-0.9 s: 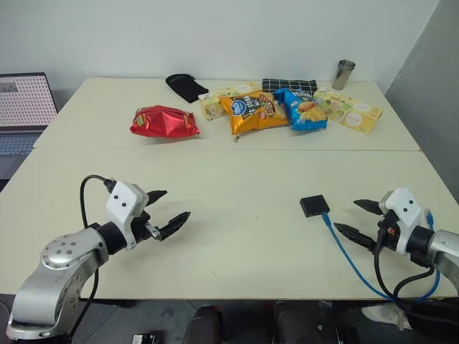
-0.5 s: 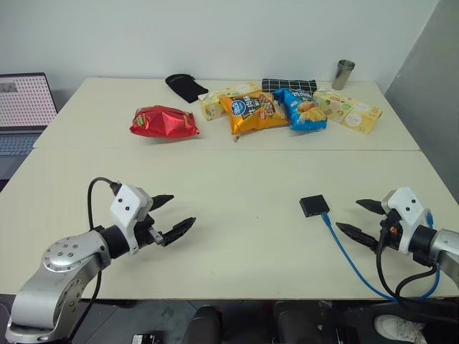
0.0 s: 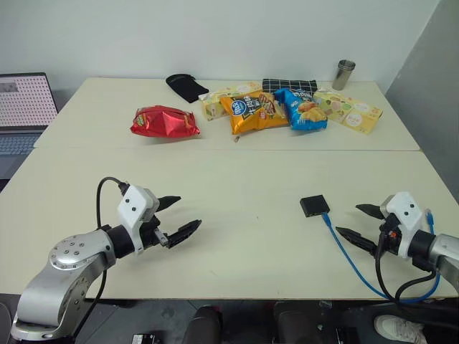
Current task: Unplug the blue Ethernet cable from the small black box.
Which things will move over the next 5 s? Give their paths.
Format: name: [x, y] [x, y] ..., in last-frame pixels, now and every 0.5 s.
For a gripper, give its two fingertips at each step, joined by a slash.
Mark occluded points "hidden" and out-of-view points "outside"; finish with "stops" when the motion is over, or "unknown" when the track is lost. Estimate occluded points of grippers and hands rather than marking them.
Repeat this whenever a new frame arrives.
small black box: [314, 206] [314, 206] [314, 206] [314, 206] [282, 190] [235, 198] [228, 200] [225, 203] [226, 206] [227, 209] [227, 213]
blue Ethernet cable: [387, 297] [387, 297] [387, 297] [387, 297] [382, 263] [344, 228] [338, 225] [334, 225] [335, 227] stops
left gripper: [181, 198]/[202, 221] [213, 213]/[223, 247] [219, 213]/[226, 250] [224, 211]/[229, 249] [219, 201]/[229, 229] [220, 188]/[231, 204] [226, 188]/[230, 198] [228, 189]/[229, 197] [229, 193]/[229, 201] [229, 197]/[230, 206] [229, 200]/[230, 209]
right gripper: [355, 206]/[335, 228] [344, 212]/[321, 227] [336, 215]/[321, 224] [328, 218]/[322, 221] [301, 191]/[298, 196] [252, 184]/[252, 191] [245, 185]/[246, 192] [250, 186]/[252, 199] [251, 190]/[251, 206] [243, 194]/[240, 207] [240, 199]/[240, 212]

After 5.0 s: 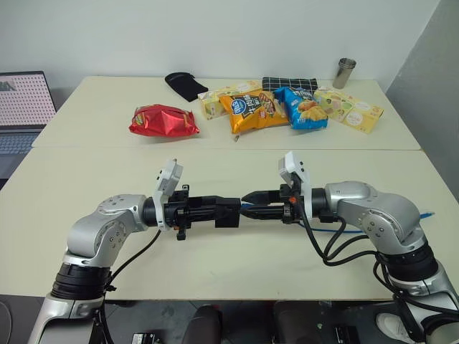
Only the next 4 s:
small black box: [227, 213] [228, 213] [228, 213] [227, 216] [220, 223] [212, 216] [190, 188] [157, 171] [149, 174]
blue Ethernet cable: [336, 231] [336, 231] [336, 231] [337, 235] [347, 241] [361, 240] [366, 241] [367, 242] [363, 241]
left gripper: [229, 200]/[230, 209] [230, 200]/[231, 209] [230, 201]/[231, 209] [229, 204]/[230, 212] [222, 212]/[223, 221] [215, 205]/[216, 214] [188, 179]/[193, 186] [152, 167]/[163, 171] [139, 176]/[163, 179]
right gripper: [240, 199]/[240, 212] [245, 200]/[240, 218] [245, 200]/[241, 211] [247, 205]/[245, 210] [265, 202]/[263, 207] [287, 182]/[282, 187] [287, 171]/[274, 191] [237, 166]/[227, 193] [238, 169]/[228, 196]

